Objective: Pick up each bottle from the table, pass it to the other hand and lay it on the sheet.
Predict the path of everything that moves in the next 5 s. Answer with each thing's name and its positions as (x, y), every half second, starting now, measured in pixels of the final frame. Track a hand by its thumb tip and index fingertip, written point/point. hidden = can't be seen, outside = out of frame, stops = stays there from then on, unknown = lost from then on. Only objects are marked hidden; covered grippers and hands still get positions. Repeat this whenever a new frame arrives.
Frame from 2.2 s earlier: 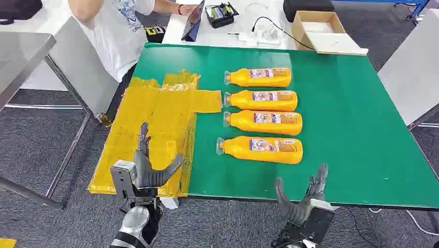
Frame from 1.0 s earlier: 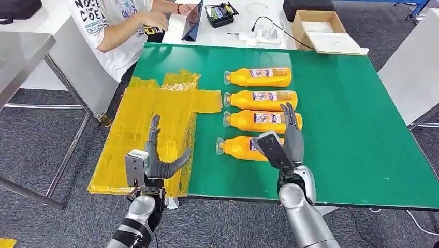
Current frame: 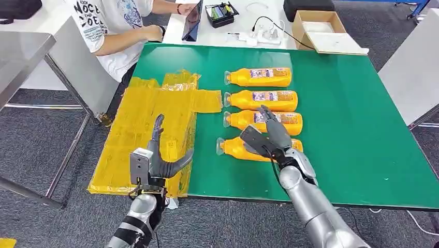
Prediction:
orange detergent bottle: (261, 149) (261, 149) (261, 149) (262, 149) (263, 148) (265, 146) (268, 144) (268, 143) (265, 140) (257, 128) (279, 100)
left robot hand: (192, 149)/(162, 115) (191, 149)/(161, 115) (190, 149)/(161, 115) (189, 149)/(161, 115) (189, 150)/(161, 116) (189, 151)/(161, 117) (189, 153)/(162, 119) (188, 152)/(161, 119) (188, 152)/(160, 119) (187, 153)/(159, 120) (184, 149)/(153, 119)
right robot hand: (246, 145)/(262, 106) (247, 150)/(258, 110) (248, 154)/(254, 114) (252, 158)/(254, 118) (264, 162)/(267, 126) (275, 166)/(279, 133) (284, 171)/(289, 136) (288, 170)/(292, 136) (283, 163)/(289, 138) (274, 157)/(285, 130) (280, 143)/(308, 112)
human hand on the left: (162, 32)/(161, 39) (161, 31)/(160, 38) (159, 30)/(159, 36) (158, 29)/(158, 35) (156, 29)/(157, 34) (154, 28)/(156, 33) (152, 27)/(155, 31) (153, 27)/(156, 32) (156, 22)/(159, 26) (174, 21)/(178, 25) (173, 21)/(177, 25)
human hand on the right: (193, 12)/(199, 7) (192, 9)/(197, 5) (191, 6)/(196, 4) (188, 5)/(194, 4) (184, 11)/(192, 8) (181, 16)/(190, 12) (184, 15)/(192, 11) stops

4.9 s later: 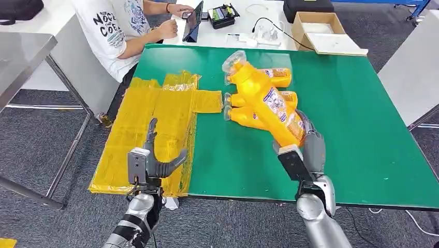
orange detergent bottle: (269, 103) (290, 104) (261, 124) (231, 130) (216, 126) (202, 127) (187, 136) (186, 139) (182, 133) (177, 125) (172, 117)
orange detergent bottle: (265, 120) (265, 120) (265, 120) (265, 120) (265, 120) (265, 120) (267, 121) (276, 154) (278, 163) stops
left robot hand: (185, 150)/(155, 119) (186, 146)/(159, 115) (194, 147)/(175, 108) (197, 149)/(180, 107) (199, 149)/(180, 107) (200, 148)/(181, 107) (201, 147)/(186, 109) (196, 145)/(183, 109) (193, 137)/(176, 106) (190, 128)/(170, 104) (187, 120)/(163, 102)
right robot hand: (275, 145)/(299, 112) (280, 148)/(317, 123) (254, 166)/(287, 141) (233, 170)/(260, 142) (224, 164)/(247, 134) (215, 164)/(234, 132) (205, 173)/(221, 138) (203, 176)/(219, 142) (202, 173)/(220, 137) (201, 168)/(223, 131) (200, 164)/(225, 124)
human hand on the left: (174, 21)/(177, 25) (173, 21)/(176, 25) (173, 21)/(176, 25) (169, 20)/(172, 25) (160, 20)/(163, 24) (172, 39)/(175, 45) (227, 96)/(230, 109) (245, 139)/(246, 154) (229, 112)/(232, 122) (208, 70)/(213, 72) (187, 27)/(194, 22)
human hand on the right: (185, 16)/(194, 11) (184, 14)/(194, 8) (183, 15)/(193, 8) (184, 15)/(194, 8) (183, 15)/(194, 7) (182, 14)/(193, 6) (180, 10)/(190, 5) (181, 9)/(190, 6) (183, 8)/(192, 5) (185, 6)/(194, 3) (187, 4)/(196, 2)

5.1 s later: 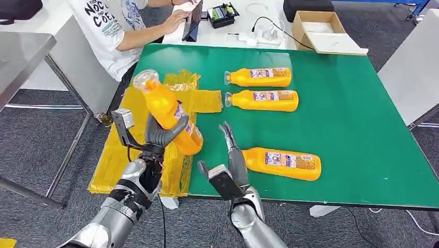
orange detergent bottle: (171, 115) (151, 102) (132, 90) (131, 111) (130, 118) (134, 123) (140, 132) (144, 137) (144, 137) (145, 135) (150, 112)
left robot hand: (187, 118)/(162, 101) (166, 109)/(141, 91) (146, 101)/(119, 80) (141, 124)/(138, 93) (141, 131)/(140, 102) (146, 138)/(148, 106) (153, 148)/(157, 112) (161, 152)/(163, 114) (159, 132)/(149, 98) (140, 102)/(112, 76) (124, 100)/(89, 80)
right robot hand: (200, 163)/(225, 123) (229, 158)/(253, 116) (257, 152)/(281, 110) (275, 142)/(295, 103) (279, 145)/(299, 103) (280, 145)/(300, 104) (283, 146)/(305, 107) (285, 143)/(312, 110) (269, 141)/(310, 111) (238, 146)/(286, 111) (229, 158)/(260, 116)
human hand on the left: (183, 19)/(190, 12) (181, 22)/(188, 17) (180, 25)/(187, 22) (164, 10)/(165, 7) (155, 8)/(152, 3) outside outside outside (138, 53)/(139, 59) (116, 114)/(111, 126) (135, 97)/(130, 109)
human hand on the right: (188, 3)/(197, 1) (197, 6)/(207, 3) (205, 8)/(218, 5) stops

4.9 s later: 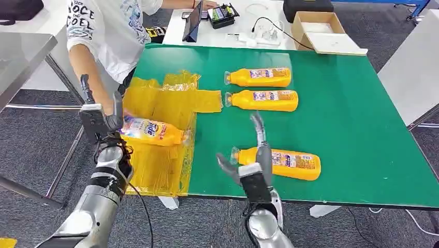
orange detergent bottle: (148, 132) (154, 81) (156, 73) stops
orange detergent bottle: (278, 163) (278, 163) (278, 163) (279, 161) (282, 158) (286, 158) (288, 159) (290, 159) (290, 159) (291, 158) (294, 148)
left robot hand: (117, 92)/(85, 75) (142, 123)/(102, 98) (156, 135)/(119, 107) (162, 138)/(127, 107) (164, 140)/(130, 109) (164, 141)/(132, 111) (165, 143)/(134, 112) (166, 143)/(135, 113) stops
right robot hand: (220, 156)/(256, 114) (254, 163)/(277, 124) (261, 170)/(279, 131) (262, 173)/(277, 132) (273, 170)/(284, 130) (282, 171)/(291, 131) (288, 175)/(294, 136) (292, 176)/(296, 139) (294, 176)/(298, 142) (297, 176)/(299, 145) (296, 168)/(306, 139)
human hand on the left: (132, 115)/(123, 130) (140, 68)/(139, 75) outside outside outside outside (171, 23)/(174, 27) stops

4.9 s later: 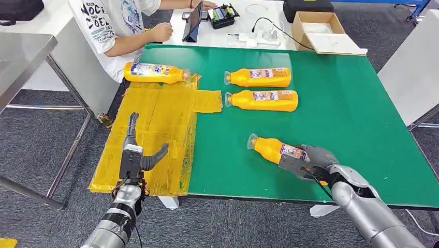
orange detergent bottle: (292, 158) (305, 107) (309, 120) (243, 137) (214, 138) (207, 142) (200, 145) (193, 145) (192, 146) (194, 148) (195, 149)
orange detergent bottle: (263, 101) (263, 101) (263, 101) (263, 101) (277, 129) (272, 155) (270, 160) stops
left robot hand: (167, 144)/(136, 113) (176, 142)/(145, 112) (187, 136)/(166, 98) (203, 151)/(190, 103) (209, 157)/(201, 109) (205, 159)/(206, 111) (205, 160)/(208, 116) (205, 162)/(208, 120) (206, 161)/(207, 120) stops
right robot hand: (298, 176)/(300, 145) (290, 136)/(326, 112) (291, 145)/(329, 124) (238, 163)/(262, 137) (215, 166)/(235, 135) (209, 168)/(227, 137) (205, 171)/(220, 139) (199, 173)/(212, 140) (197, 174)/(210, 141) stops
human hand on the left: (169, 24)/(172, 28) (169, 24)/(172, 28) (167, 20)/(170, 24) (228, 78)/(223, 86) (246, 119)/(247, 129) (242, 142)/(240, 151) (235, 89)/(238, 97) (168, 17)/(174, 17) outside outside outside

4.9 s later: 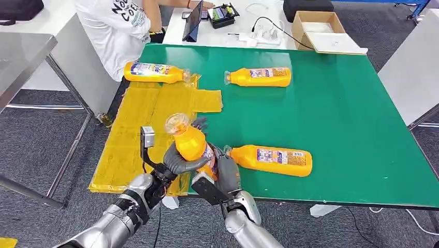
orange detergent bottle: (195, 149) (194, 150) (193, 147) (175, 128) (141, 106) (132, 110) (132, 119) (133, 128) (135, 135) (138, 138) (138, 138)
left robot hand: (208, 158)/(204, 119) (204, 158)/(201, 126) (203, 153)/(198, 128) (189, 129)/(173, 109) (156, 110)/(137, 86) (143, 122)/(138, 89) (144, 132)/(144, 102) (146, 142)/(149, 114) (153, 151)/(156, 119) (163, 150)/(162, 116) (148, 124)/(133, 101)
right robot hand: (196, 174)/(210, 145) (194, 174)/(208, 145) (193, 173)/(211, 140) (205, 163)/(228, 127) (246, 147)/(273, 107) (273, 140)/(313, 92) (262, 136)/(311, 92) (251, 133)/(309, 92) (243, 130)/(305, 93) (240, 131)/(299, 93) (234, 133)/(288, 93)
human hand on the left: outside outside outside outside outside outside outside outside outside (122, 34)/(124, 39) (110, 101)/(104, 116)

